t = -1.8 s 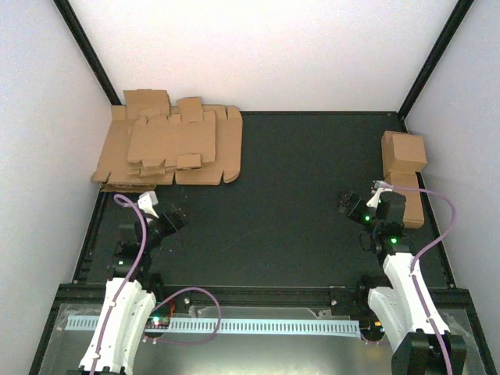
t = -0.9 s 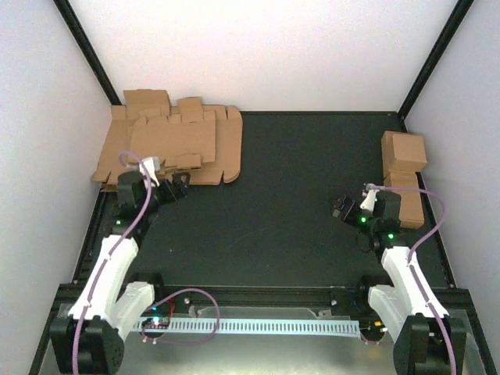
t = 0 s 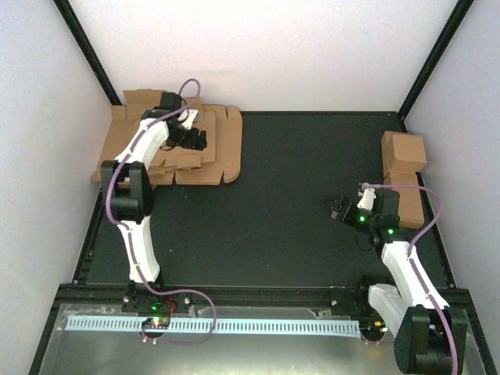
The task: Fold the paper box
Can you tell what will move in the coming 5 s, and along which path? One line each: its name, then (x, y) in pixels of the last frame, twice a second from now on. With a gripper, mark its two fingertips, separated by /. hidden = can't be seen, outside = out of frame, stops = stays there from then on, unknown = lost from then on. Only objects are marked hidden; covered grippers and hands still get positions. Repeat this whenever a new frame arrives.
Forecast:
flat cardboard box blank: (172, 138) (172, 140) (172, 141) (173, 142) (173, 143) (175, 145) (177, 147) stops
stack of small cardboard blanks: (171, 144) (171, 145) (172, 146) (172, 146) (172, 146) (174, 148) (176, 150) stops
left gripper: (206, 132)/(205, 147) (205, 138)/(203, 152) (204, 144)/(201, 156) (204, 144)/(201, 157) (205, 136)/(202, 150) (204, 145)/(201, 158) (202, 154)/(199, 166) (200, 162)/(197, 173) (198, 160)/(196, 172) (195, 159)/(195, 172) (190, 155)/(192, 164)

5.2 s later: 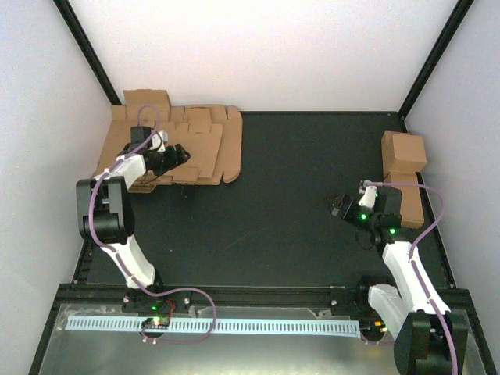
flat cardboard box blank: (178, 149) (178, 149) (179, 150) (182, 152) (184, 152) (186, 152) (187, 152) (185, 147) (181, 133) (201, 124) (258, 203)
stack of small cardboard blanks: (177, 152) (177, 152) (178, 153) (181, 155) (184, 155) (185, 155) stops
left gripper: (187, 152)/(191, 158) (189, 157)/(191, 162) (192, 163)/(194, 166) (198, 167)/(198, 170) (209, 170)/(207, 173) (216, 170)/(214, 173) (218, 168)/(216, 171) (218, 147)/(216, 151) (206, 122)/(204, 126) (208, 105)/(206, 110) (280, 238)/(275, 246)
right gripper: (328, 198)/(334, 214) (328, 198)/(334, 213) (328, 198)/(334, 213) (328, 198)/(334, 213) (328, 198)/(333, 213) (328, 197)/(333, 213) (327, 196)/(333, 212) (326, 195)/(333, 212) (324, 194)/(333, 210) (327, 189)/(335, 206) (348, 190)/(344, 206)

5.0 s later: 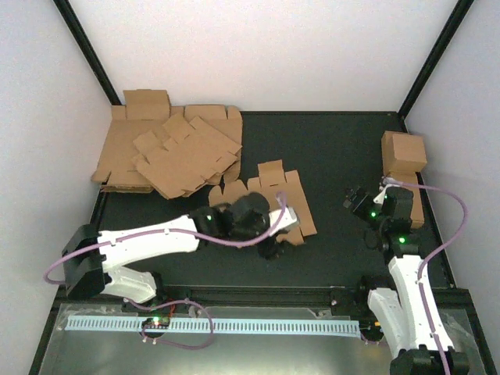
flat cardboard box blank: (262, 208) (262, 207) (263, 207) (266, 206) (268, 206) (273, 211) (276, 214) (272, 202) (270, 195) (263, 180) (276, 191)
left gripper: (284, 246)/(279, 255) (250, 229)/(246, 241) (229, 219)/(226, 231) (229, 219)/(227, 228) (229, 219)/(228, 224) (230, 218)/(230, 221) (231, 214)/(230, 217) (229, 210)/(228, 213) (228, 206)/(227, 209) (230, 194)/(229, 197) (231, 201)/(230, 203)
right gripper: (349, 190)/(345, 205) (332, 196)/(332, 210) (318, 200)/(323, 213) (311, 202)/(319, 213) (304, 203)/(315, 213) (305, 201)/(316, 212) (309, 198)/(318, 211) (307, 199)/(315, 210) (308, 194)/(318, 211) (320, 167)/(327, 195) (319, 156)/(327, 175)

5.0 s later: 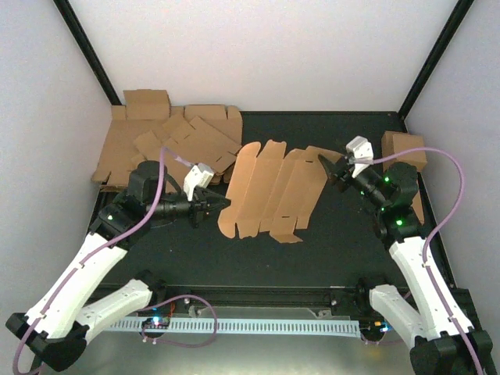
flat cardboard box blank: (277, 191) (270, 194) (278, 180) (284, 169) (281, 176) (280, 178) (281, 176) (282, 174) (282, 171) (281, 174) (275, 183)
left gripper: (231, 202)/(230, 204) (227, 205)/(227, 208) (220, 199)/(219, 205) (217, 195)/(215, 205) (229, 208)/(227, 218) (238, 212)/(237, 221) (247, 210)/(246, 216) (259, 205)/(258, 209) (268, 196)/(267, 199) (263, 192)/(263, 195) (244, 197)/(243, 200)
right gripper: (319, 155)/(327, 173) (314, 162)/(323, 172) (316, 162)/(322, 171) (316, 163)/(321, 171) (312, 170)/(317, 175) (311, 172)/(315, 177) (313, 172)/(317, 176) (314, 170)/(318, 174) (317, 167)/(320, 171) (317, 169)/(320, 174) (315, 176)/(319, 182)

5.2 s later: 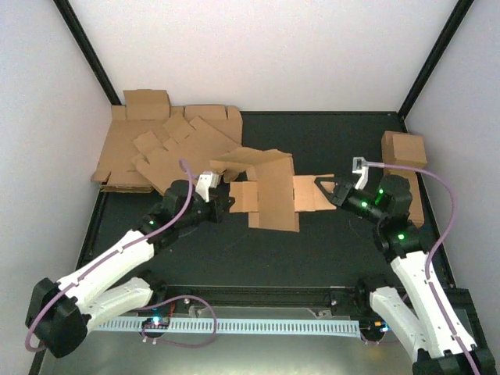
flat cardboard box blank: (273, 187) (274, 207) (275, 224) (272, 226) stops
left gripper: (235, 199)/(234, 202) (229, 215)/(229, 218) (224, 229)/(223, 232) (227, 227)/(225, 234) (233, 224)/(231, 231) (241, 220)/(239, 226) (249, 216)/(248, 220) (252, 215)/(251, 218) (251, 214)/(249, 217) (254, 214)/(245, 222) (260, 217)/(242, 226)
right gripper: (315, 180)/(319, 185) (319, 188)/(322, 198) (322, 195)/(325, 208) (290, 208)/(301, 221) (276, 219)/(288, 231) (275, 229)/(283, 236) (273, 238)/(277, 242) stops

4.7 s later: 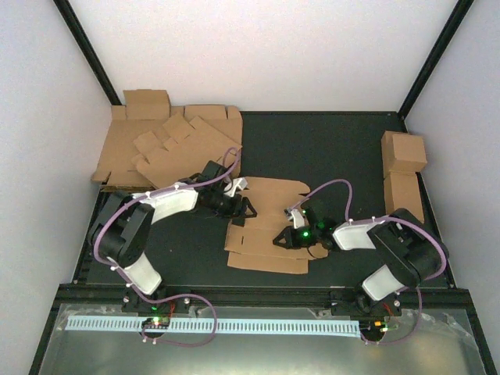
left gripper: (257, 214)/(243, 226) (262, 220)/(241, 227) (262, 220)/(241, 227) (262, 220)/(241, 227) (262, 220)/(241, 227) (260, 227)/(241, 234) (256, 239)/(239, 247) (253, 251)/(238, 260) (266, 269)/(257, 278) (275, 279)/(269, 288) (272, 277)/(266, 285)
right gripper: (273, 241)/(275, 245) (273, 241)/(275, 244) (277, 214)/(290, 227) (282, 216)/(291, 226) (286, 219)/(291, 225) (287, 211)/(291, 216) (287, 193)/(292, 202) (287, 174)/(293, 187) (280, 171)/(285, 182) (274, 170)/(279, 180) (273, 173)/(279, 182)

